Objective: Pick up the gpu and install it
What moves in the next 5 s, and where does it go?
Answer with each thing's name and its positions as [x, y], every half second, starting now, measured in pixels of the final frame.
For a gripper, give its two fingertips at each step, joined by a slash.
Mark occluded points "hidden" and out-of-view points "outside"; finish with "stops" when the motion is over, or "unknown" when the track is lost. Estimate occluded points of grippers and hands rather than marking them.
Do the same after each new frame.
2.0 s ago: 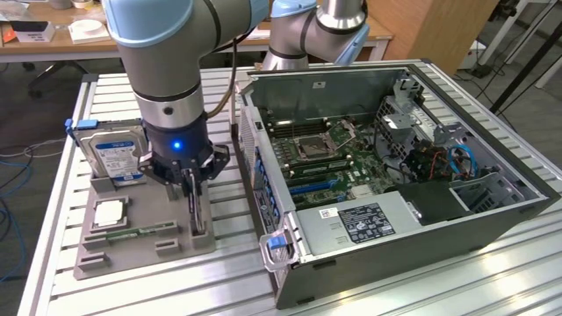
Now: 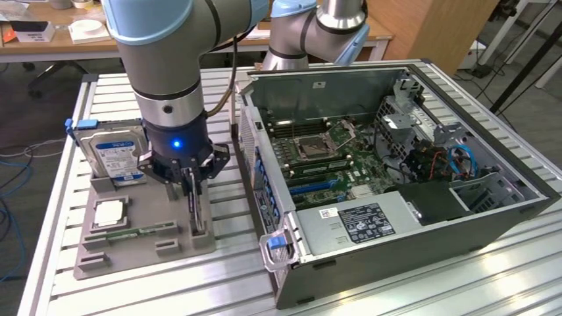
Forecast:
graphics card: [196, 200] [195, 199] [195, 198] [194, 195] [194, 193] [193, 191] stops
gripper: [198, 192]/[188, 193] [198, 190]/[188, 192] [198, 189]/[187, 190] [197, 187]/[187, 188] [197, 184]/[186, 185] [196, 182]/[186, 183] stops

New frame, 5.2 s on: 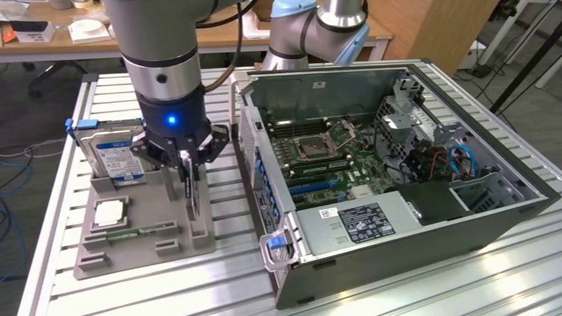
graphics card: [192, 187] [192, 186] [191, 184] [191, 182] [191, 180] [191, 179] [190, 178] [190, 178] [190, 176] [190, 174] [189, 172]
gripper: [196, 177]/[185, 179] [195, 176]/[185, 177] [195, 174]/[184, 175] [195, 172]/[184, 173] [194, 170]/[183, 171] [194, 170]/[183, 171] [194, 169]/[183, 171] [194, 168]/[183, 170] [194, 166]/[183, 168] [193, 164]/[182, 166] [193, 161]/[182, 163]

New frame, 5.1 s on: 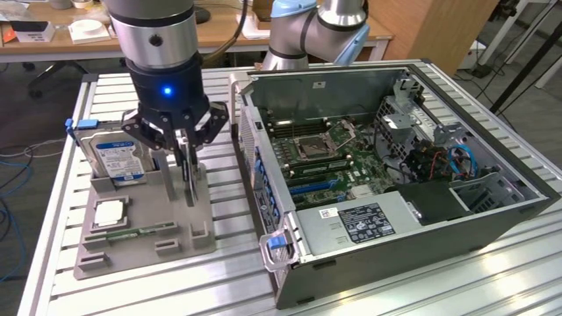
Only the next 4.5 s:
graphics card: [189, 171] [188, 169] [188, 166] [187, 163] [187, 162] [187, 161] [187, 160] [186, 158] stops
gripper: [193, 161]/[182, 162] [192, 158]/[181, 160] [192, 156]/[180, 157] [192, 154]/[180, 155] [191, 152]/[180, 153] [191, 151]/[179, 152] [191, 150]/[179, 151] [191, 148]/[179, 150] stops

